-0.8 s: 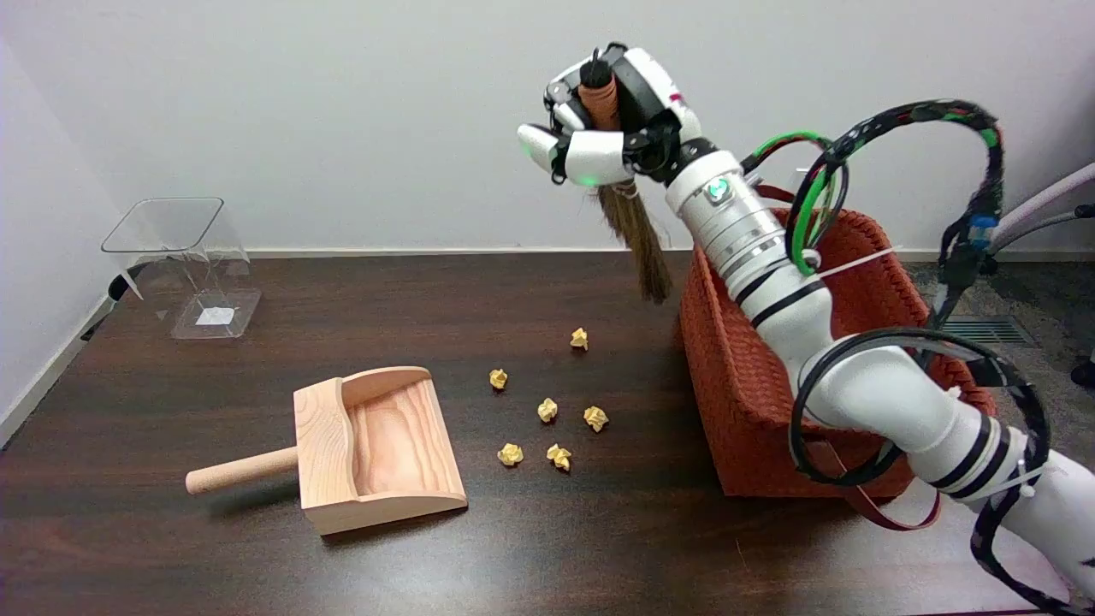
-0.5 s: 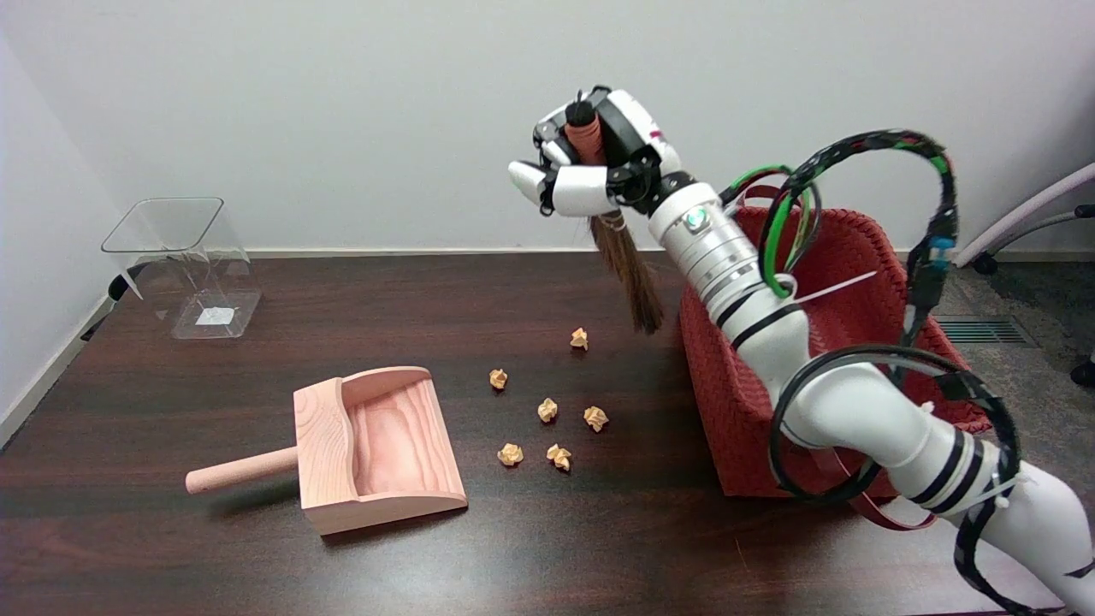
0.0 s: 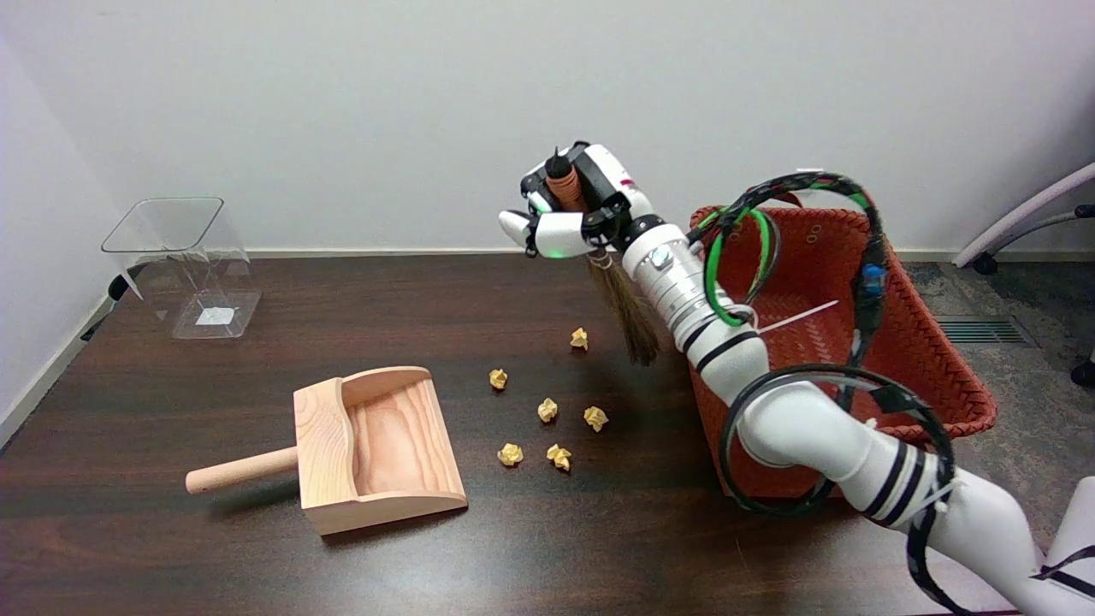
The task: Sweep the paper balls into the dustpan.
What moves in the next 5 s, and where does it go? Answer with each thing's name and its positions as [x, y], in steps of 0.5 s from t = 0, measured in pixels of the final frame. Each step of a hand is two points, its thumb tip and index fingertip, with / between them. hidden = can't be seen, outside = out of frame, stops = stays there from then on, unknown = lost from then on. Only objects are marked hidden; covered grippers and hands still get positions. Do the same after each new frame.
small brown hand broom: [602, 260] [594, 294] [595, 324] [587, 343] [552, 357] [501, 366] [453, 372] [412, 374] [391, 360] [413, 318] [475, 309]
yellow crumpled paper ball: [578, 339] [578, 339] [578, 339] [568, 343] [531, 358] [479, 375] hidden hidden [388, 402] stops
yellow crumpled paper ball: [498, 378] [498, 378] [498, 378] [498, 378] [498, 378] [478, 388] hidden hidden [397, 416] stops
yellow crumpled paper ball: [547, 411] [547, 411] [547, 411] [547, 411] [546, 411] [516, 421] hidden hidden hidden [421, 447] [421, 447]
yellow crumpled paper ball: [595, 418] [595, 418] [595, 418] [595, 418] [574, 427] [527, 443] [487, 465] [460, 484] [442, 483] stops
yellow crumpled paper ball: [510, 455] [510, 455] [510, 455] [510, 455] [510, 455] [501, 459] [478, 466] [450, 473] [423, 475] stops
yellow crumpled paper ball: [559, 457] [559, 457] [559, 457] [559, 457] [559, 457] [541, 471] hidden hidden hidden [525, 479] [525, 479]
white five-fingered robot hand: [501, 217]/[536, 202] [495, 257]/[527, 240] [496, 288]/[527, 271] [482, 306]/[513, 290] [442, 313]/[475, 298] [387, 314]/[423, 298] [335, 318]/[373, 301] [287, 322]/[329, 303] [262, 309]/[309, 289] [284, 273]/[328, 256] [354, 264]/[391, 250]

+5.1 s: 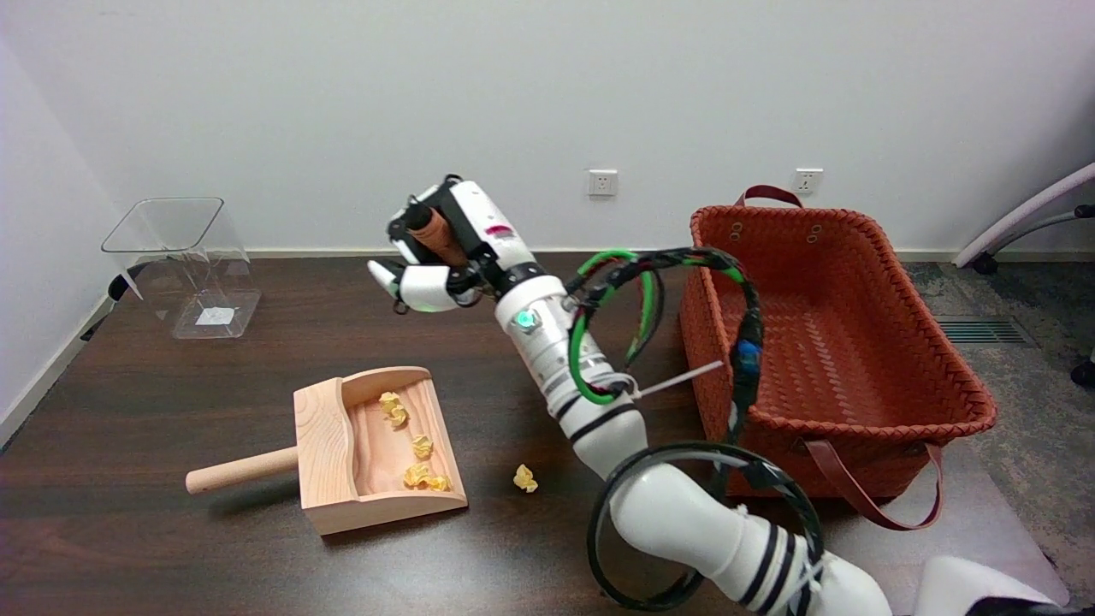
small brown hand broom: [489, 310] [510, 348] [531, 386] [547, 422] [523, 429] [489, 422] [453, 412] [406, 391] [380, 384] [359, 380] [362, 347]
yellow crumpled paper ball: [390, 402] [390, 402] [390, 402] [390, 402] [390, 402] [390, 402] [390, 402] [389, 402] [373, 404] [354, 407] [358, 409]
yellow crumpled paper ball: [397, 416] [397, 416] [397, 416] [397, 416] [397, 416] [397, 416] [397, 416] hidden hidden hidden [364, 424]
yellow crumpled paper ball: [421, 447] [421, 447] [421, 447] [421, 447] [421, 447] hidden hidden hidden hidden hidden [358, 459]
yellow crumpled paper ball: [438, 483] [438, 483] [438, 483] [438, 483] [438, 483] hidden hidden hidden hidden hidden [371, 474]
yellow crumpled paper ball: [417, 476] [417, 476] [417, 476] [417, 476] [417, 476] [417, 476] [417, 476] hidden hidden hidden [361, 481]
yellow crumpled paper ball: [525, 479] [525, 479] [525, 479] hidden hidden hidden hidden hidden hidden hidden [381, 464]
white five-fingered robot hand: [370, 264]/[405, 250] [395, 296]/[429, 285] [421, 329]/[452, 320] [431, 349]/[458, 342] [412, 347]/[437, 342] [374, 340]/[401, 334] [332, 334]/[364, 325] [296, 308]/[333, 299] [272, 295]/[310, 286] [250, 284]/[289, 275] [252, 277]/[284, 266]

